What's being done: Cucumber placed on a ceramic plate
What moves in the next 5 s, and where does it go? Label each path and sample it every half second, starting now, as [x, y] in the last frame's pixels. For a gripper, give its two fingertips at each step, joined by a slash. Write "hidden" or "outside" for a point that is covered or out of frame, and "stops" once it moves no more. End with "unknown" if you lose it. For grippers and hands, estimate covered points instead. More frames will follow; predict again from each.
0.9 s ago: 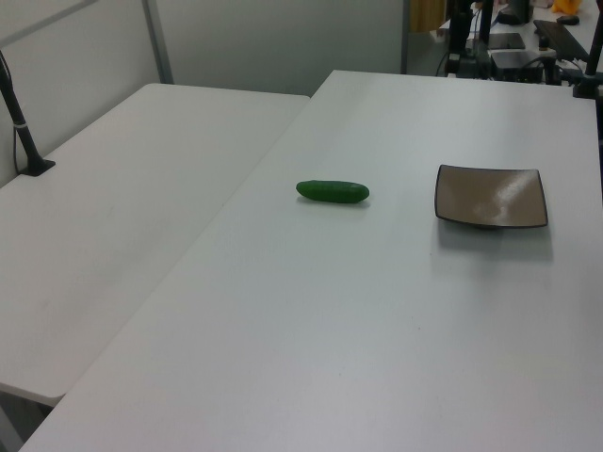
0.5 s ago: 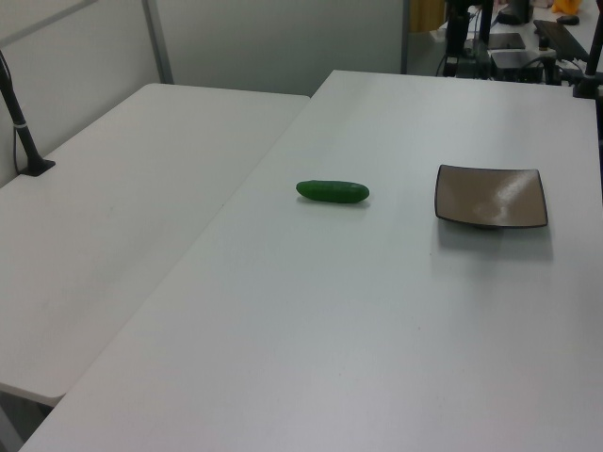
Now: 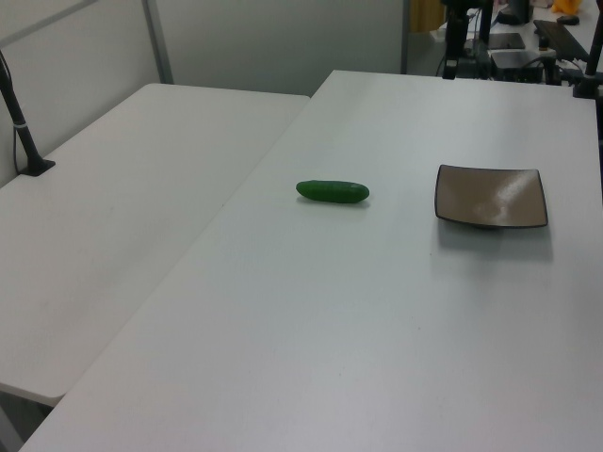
green cucumber: [333, 191] [333, 191] [333, 191] [333, 191] [333, 191] [333, 191] [333, 190] [330, 184] [339, 155] [392, 129] [440, 122]
gripper: [450, 64]/[448, 80] [415, 70]/[409, 87] [367, 86]/[353, 102] [349, 132]/[334, 151] [345, 155]/[332, 175] [344, 177]/[333, 198] [342, 187]/[336, 201] [340, 187]/[336, 198] [342, 152]/[337, 163] [396, 117]/[390, 127] [452, 118]/[447, 128]

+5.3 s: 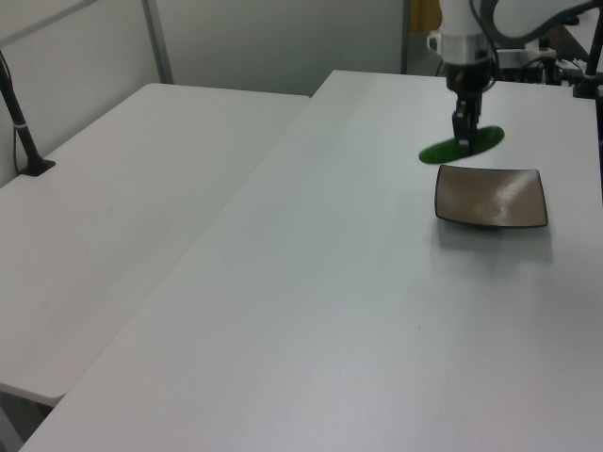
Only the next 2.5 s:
green cucumber: [462, 145] [474, 175] [484, 202] [489, 200] stops
gripper: [471, 145]/[466, 155] [483, 179]/[479, 190] [490, 182]/[484, 195] [490, 143]/[480, 164] [480, 77]/[468, 96] [480, 54]/[460, 69]

